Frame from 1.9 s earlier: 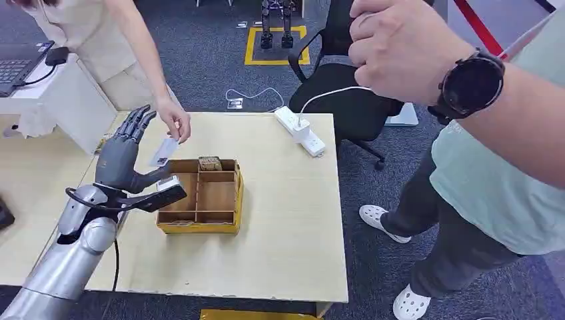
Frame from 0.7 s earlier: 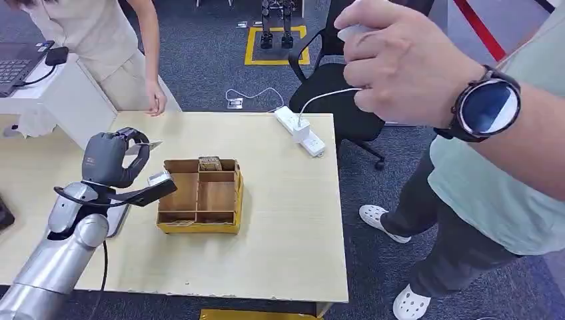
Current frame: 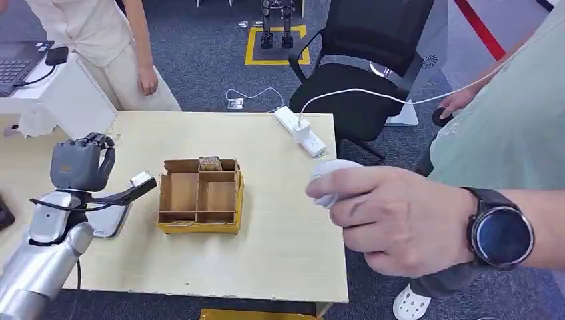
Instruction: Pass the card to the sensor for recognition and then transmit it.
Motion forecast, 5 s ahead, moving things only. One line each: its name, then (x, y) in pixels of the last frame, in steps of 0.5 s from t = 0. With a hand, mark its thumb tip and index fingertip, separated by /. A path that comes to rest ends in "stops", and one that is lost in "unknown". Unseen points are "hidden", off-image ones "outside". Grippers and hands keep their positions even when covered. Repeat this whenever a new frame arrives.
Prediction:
white card: (104, 142) hidden hidden hidden hidden hidden (104, 119) (103, 98) (100, 89) (117, 103) (64, 67)
white handheld controller: (341, 184) (352, 246) (366, 276) (353, 219) (333, 141) (313, 64) (280, 30) (320, 47) (479, 47) (541, 64) (523, 83)
left robot hand: (111, 149)/(113, 143) (97, 175)/(98, 168) (102, 199)/(102, 192) (109, 195)/(108, 188) (115, 184)/(115, 177) (121, 173)/(121, 167) (109, 125)/(109, 118) (118, 122)/(98, 82) (130, 154)/(134, 101) (139, 190)/(162, 140) (155, 219)/(184, 173)
left person's hand: (144, 90)/(146, 95) (141, 87)/(144, 92) (141, 88)/(145, 93) (138, 88)/(141, 92) (135, 87)/(136, 92) (132, 86)/(131, 91) (102, 96)/(119, 115) (109, 93)/(110, 101) (109, 81)/(109, 86) (122, 93)/(126, 98) (75, 60)/(79, 66)
right person's hand with wristwatch: (334, 175)/(306, 191) (354, 228)/(324, 254) (368, 255)/(343, 284) (353, 199)/(328, 224) (330, 122)/(304, 143) (307, 46)/(281, 62) (271, 11)/(248, 17) (290, 9)/(275, 12) (437, 8)/(425, 27) (515, 26)/(500, 47) (504, 45)/(487, 57)

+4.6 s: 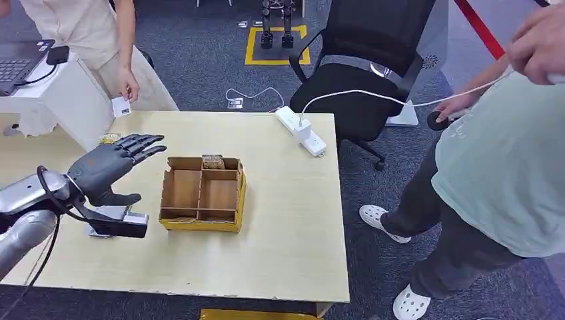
white card: (121, 107) (50, 57) stops
white handheld controller: (547, 69) (516, 87) (487, 95) (465, 100) (481, 82) (501, 75) (525, 75) (528, 80) (518, 88) (507, 96) (495, 102)
left robot hand: (140, 197)/(166, 148) (159, 225)/(188, 179) (171, 223)/(195, 179) (180, 221)/(202, 179) (180, 220)/(202, 177) (172, 214)/(192, 169) (153, 213)/(179, 168) (151, 218)/(179, 173) (159, 227)/(190, 184) (167, 235)/(201, 195) (173, 238)/(206, 198)
left person's hand: (125, 96)/(130, 102) (62, 50)/(66, 57) (116, 64)/(121, 69) (157, 77)/(162, 81) (144, 90)/(147, 95) stops
right person's hand with wristwatch: (525, 31)/(509, 51) (499, 49)/(481, 58) (472, 61)/(452, 72) (452, 69)/(430, 82) (467, 47)/(447, 58) (480, 45)/(461, 56) (498, 48)/(482, 60) (501, 53)/(486, 66) (495, 61)/(478, 74) (488, 69)/(471, 82) (478, 75)/(460, 87)

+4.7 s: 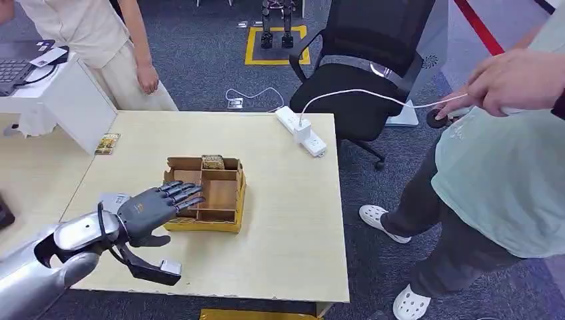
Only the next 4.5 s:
brown patterned card: (182, 220) (182, 220) (182, 220) (182, 220) (182, 220) (174, 203) (156, 161) (141, 127) hidden hidden
white handheld controller: (503, 99) (489, 103) (475, 108) (467, 111) (470, 111) (465, 92) (452, 42) (436, 3) (410, 6) (395, 7)
left robot hand: (170, 239)/(205, 199) (174, 238)/(206, 198) (178, 238)/(208, 196) (179, 235)/(205, 192) (179, 226)/(196, 198) (173, 202)/(178, 196) (152, 160)/(156, 153) (133, 122)/(135, 115) (118, 101)/(121, 93) (109, 88)/(112, 80)
left person's hand: (144, 88)/(147, 94) (143, 88)/(147, 93) (143, 88)/(147, 93) (142, 87)/(146, 93) (138, 85)/(143, 90) (133, 81)/(138, 86) (132, 77)/(135, 83) (128, 73)/(131, 81) (115, 74)/(121, 85) (108, 74)/(115, 87)
right person's hand with wristwatch: (486, 72)/(468, 85) (474, 77)/(455, 89) (462, 81)/(442, 92) (456, 83)/(435, 97) (460, 84)/(442, 100) (454, 70)/(437, 82) (437, 32)/(420, 41) (419, 2)/(401, 7) (394, 2)/(375, 7) (380, 2)/(360, 7)

